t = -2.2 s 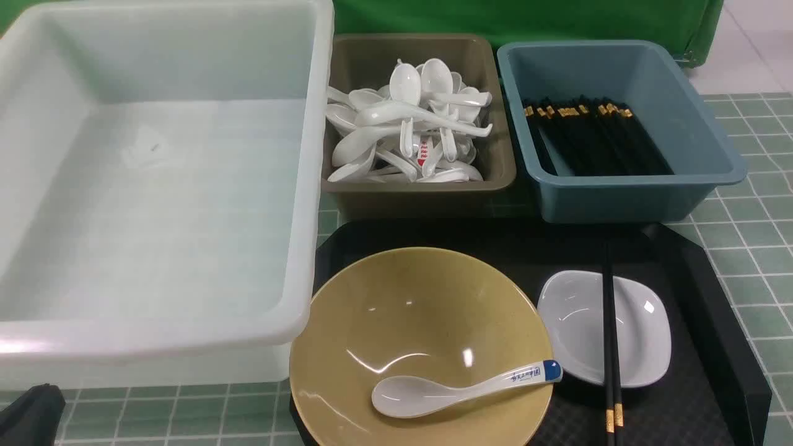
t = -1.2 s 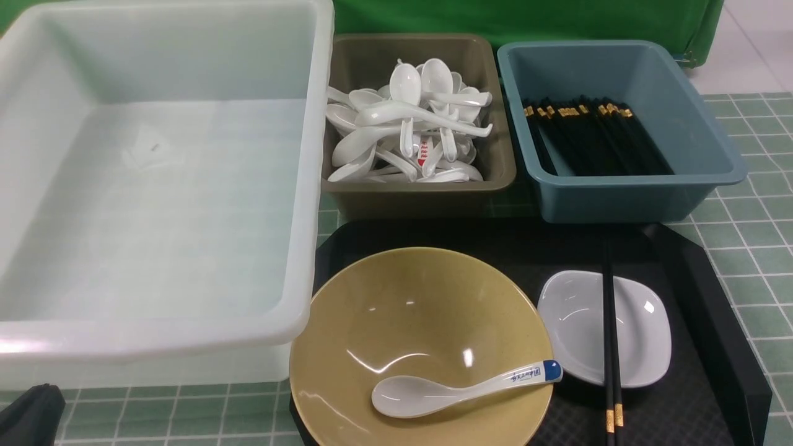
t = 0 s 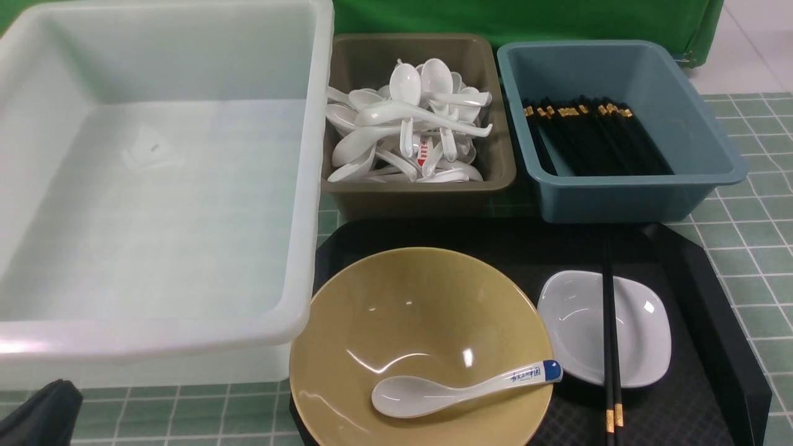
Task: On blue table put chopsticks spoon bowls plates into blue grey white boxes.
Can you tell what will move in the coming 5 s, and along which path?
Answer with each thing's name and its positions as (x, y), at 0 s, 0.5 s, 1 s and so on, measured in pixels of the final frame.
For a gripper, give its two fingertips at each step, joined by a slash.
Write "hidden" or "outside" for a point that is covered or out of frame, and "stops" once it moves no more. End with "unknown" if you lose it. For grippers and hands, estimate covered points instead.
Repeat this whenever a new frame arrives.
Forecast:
black chopsticks with gold bands: (611, 346) (611, 346) (611, 346) (611, 346) (611, 346) (612, 346) (627, 273) (650, 97) (621, 94) (603, 135) (602, 139)
robot's left gripper: (62, 398)/(62, 398) (93, 373)/(93, 373) (55, 294)/(55, 294) (138, 220)/(138, 220) (353, 244)/(353, 245) (360, 239)/(360, 239) (367, 225)/(367, 226) (455, 70)/(455, 70) (453, 21)/(453, 21) (290, 129)/(290, 129) (229, 279)/(229, 279)
robot's right gripper: outside outside outside (732, 332)/(735, 330) (611, 340)/(638, 334) (580, 344)/(625, 338) (607, 356)/(622, 353) (638, 93)/(653, 93) (590, 67)/(606, 69) (569, 96)/(608, 79) (480, 262)/(489, 211)

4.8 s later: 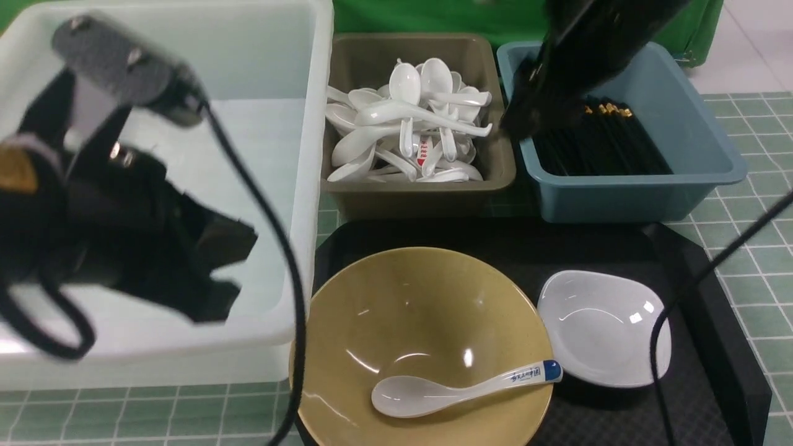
white spoon with blue tip: (465, 389) (465, 389) (463, 375) (456, 283) (448, 191) (440, 99) (449, 104) (456, 108) (456, 108) (456, 108) hidden
large yellow bowl: (421, 353) (421, 353) (421, 353) (421, 353) (421, 353) (421, 353) (421, 353) (425, 347) (444, 314) (463, 281) (328, 181)
robot's left gripper: (239, 248)/(239, 248) (226, 290)/(226, 291) (228, 283)/(228, 283) (242, 263)/(242, 263) (198, 198)/(198, 198) (236, 197)/(236, 197) (354, 160)/(362, 166) (392, 224)/(424, 260) (395, 283)/(400, 288) (400, 192)/(402, 193) (20, 79)/(22, 78)
robot's right gripper: (505, 151)/(531, 111) (487, 382)/(479, 329) (473, 414)/(468, 376) (473, 402)/(470, 388) (446, 121)/(454, 109) (417, 63)/(441, 53) (497, 25)/outside (610, 120)/(648, 88) (618, 135)/(627, 125) (559, 92)/(561, 89) (453, 80)/(455, 74)

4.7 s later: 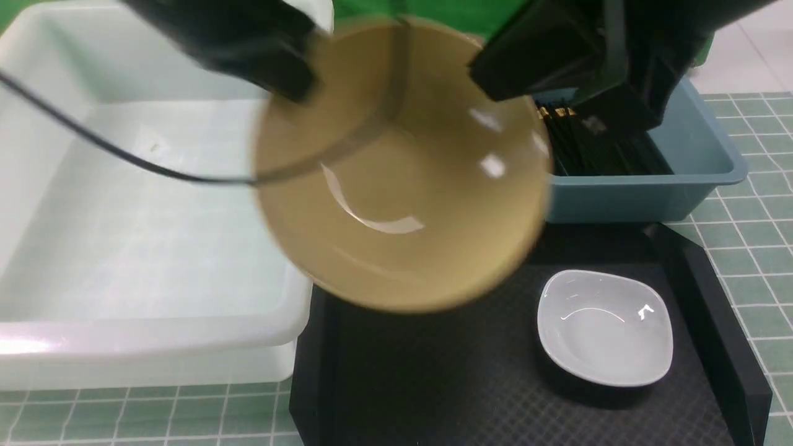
large yellow bowl: (403, 165) (262, 194) (121, 224) (68, 244) (63, 251) hidden hidden (63, 251) stops
small white dish: (605, 328) (605, 328) (605, 328) (605, 328) (605, 328) (602, 323) (568, 246) (496, 180) (319, 142) (233, 144) (241, 172)
robot's left gripper: (305, 90)/(307, 90) outside outside outside (368, 156)/(410, 173) (547, 262)/(583, 285) (571, 291)/(583, 298) (426, 73)/(427, 74) (153, 51)/(155, 51) (207, 139)/(211, 139) (169, 97)/(210, 107)
robot's right gripper: (494, 78)/(496, 73) (453, 78)/(455, 72) (431, 90)/(432, 84) (455, 95)/(457, 89) (623, 141)/(626, 137) outside (792, 233)/outside (624, 180)/(627, 176) (391, 142)/(394, 136) (394, 146)/(397, 140) (442, 144)/(445, 138)

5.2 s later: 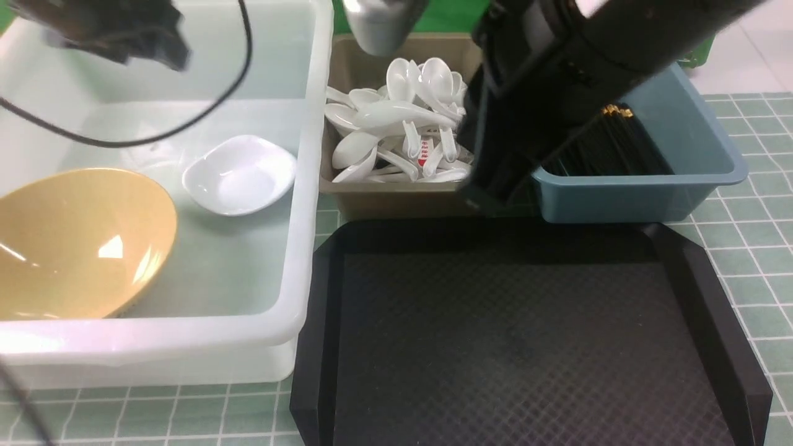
robot's left gripper: (135, 51)/(181, 59) (66, 199)/(66, 199) (8, 360)/(8, 360) (16, 372)/(16, 372) (17, 374)/(17, 374) (16, 374)/(16, 374) (16, 374)/(16, 374) (16, 374)/(16, 374) (15, 360)/(15, 360) (9, 355)/(9, 355) (41, 401)/(41, 401)
robot's right gripper: (472, 139)/(476, 133) (599, 217)/(603, 211) (706, 291)/(709, 284) (706, 283)/(710, 276) (725, 298)/(729, 292) outside outside stops

